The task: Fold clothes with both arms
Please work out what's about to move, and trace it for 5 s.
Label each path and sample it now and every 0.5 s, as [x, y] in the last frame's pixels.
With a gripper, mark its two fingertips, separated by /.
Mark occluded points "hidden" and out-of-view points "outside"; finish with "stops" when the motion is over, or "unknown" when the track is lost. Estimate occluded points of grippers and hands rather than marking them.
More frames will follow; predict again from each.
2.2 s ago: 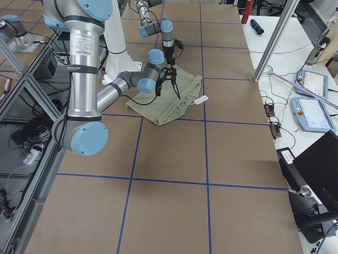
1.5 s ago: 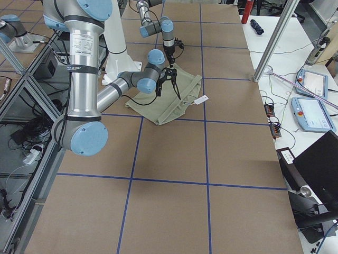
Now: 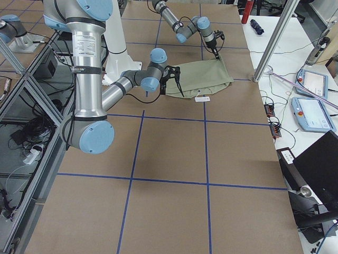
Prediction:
robot's left gripper: [217, 58]/[218, 59] [229, 65]/[229, 65] [232, 59]/[234, 64] [228, 50]/[229, 56] [213, 44]/[213, 48] [199, 38]/[199, 43] [197, 39]/[196, 43] [197, 40]/[196, 44] [195, 41]/[194, 46] [193, 43]/[193, 48] [193, 44]/[192, 48]
robot's right gripper: [165, 81]/[164, 93] [166, 81]/[165, 93] [168, 82]/[167, 94] [169, 84]/[168, 95] [173, 79]/[173, 89] [172, 79]/[172, 87] [170, 82]/[171, 89] [169, 85]/[171, 92] [170, 88]/[172, 95] [168, 88]/[170, 96] [174, 81]/[177, 88]

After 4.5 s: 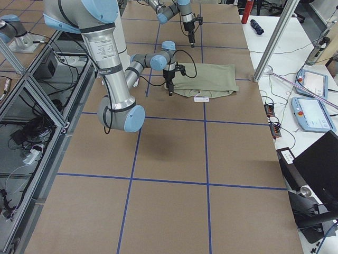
robot's right gripper: [168, 88]/[171, 95] [174, 81]/[177, 87] [176, 83]/[179, 90] [176, 85]/[179, 92] [175, 87]/[178, 93] [174, 86]/[177, 93] [175, 87]/[178, 93] [175, 89]/[178, 96] [175, 92]/[178, 99] [179, 87]/[182, 95] [182, 84]/[185, 92]

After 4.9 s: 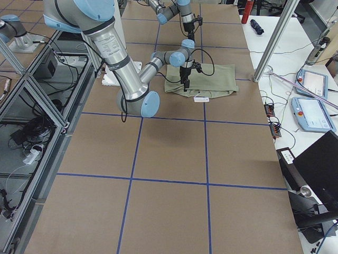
robot's right gripper: [182, 84]/[185, 92] [183, 86]/[186, 93] [182, 89]/[186, 97] [183, 94]/[186, 102] [184, 94]/[187, 102] [191, 85]/[195, 93] [196, 89]/[199, 96] [197, 91]/[201, 98] [200, 94]/[205, 101] [205, 97]/[210, 105] [212, 89]/[217, 96]

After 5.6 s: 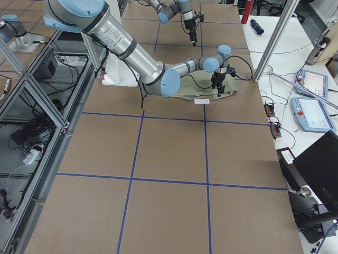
robot's left gripper: [195, 43]/[194, 46] [196, 42]/[194, 46] [196, 43]/[194, 46] [196, 43]/[194, 46] [195, 43]/[194, 46] [193, 45]/[192, 48] [177, 56]/[178, 59] [167, 60]/[171, 65] [164, 65]/[169, 70] stops
robot's right gripper: [213, 89]/[218, 97] [215, 90]/[220, 97] [217, 92]/[223, 99] [221, 95]/[226, 102] [223, 92]/[229, 100] [221, 88]/[226, 96] [207, 83]/[211, 92] [195, 83]/[198, 93] stops

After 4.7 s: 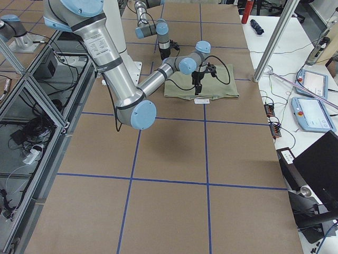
robot's left gripper: [165, 66]/[169, 71] [165, 66]/[169, 70] [166, 68]/[167, 69] [165, 65]/[165, 66] [162, 64]/[162, 64] [160, 65]/[160, 65] stops
robot's right gripper: [193, 85]/[196, 95] [193, 85]/[196, 95] [193, 86]/[196, 96] [189, 85]/[190, 94] [173, 81]/[170, 90] [162, 81]/[156, 89] [162, 85]/[156, 92] [164, 85]/[158, 93] stops

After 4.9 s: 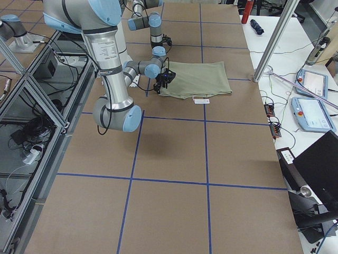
olive green shirt: [194, 80] [194, 80] [193, 80] [187, 80] [182, 79] [182, 79] [185, 79] [188, 80] [191, 80] stops
robot's left gripper: [159, 65]/[159, 65] [159, 65]/[159, 65] [159, 65]/[159, 65] [156, 64]/[156, 64] [147, 58]/[147, 58] [152, 55]/[152, 55] [170, 54]/[170, 54] [185, 59]/[185, 59] [203, 53]/[206, 56] [213, 40]/[219, 45] [218, 24]/[221, 29]
robot's right gripper: [164, 87]/[158, 94] [162, 88]/[159, 92] [161, 88]/[161, 88] [159, 83]/[159, 83] [147, 72]/[147, 73] [155, 71]/[155, 72] [179, 71]/[178, 72] [196, 76]/[195, 77] [208, 81]/[204, 84] [215, 78]/[208, 86] [220, 81]/[215, 91]

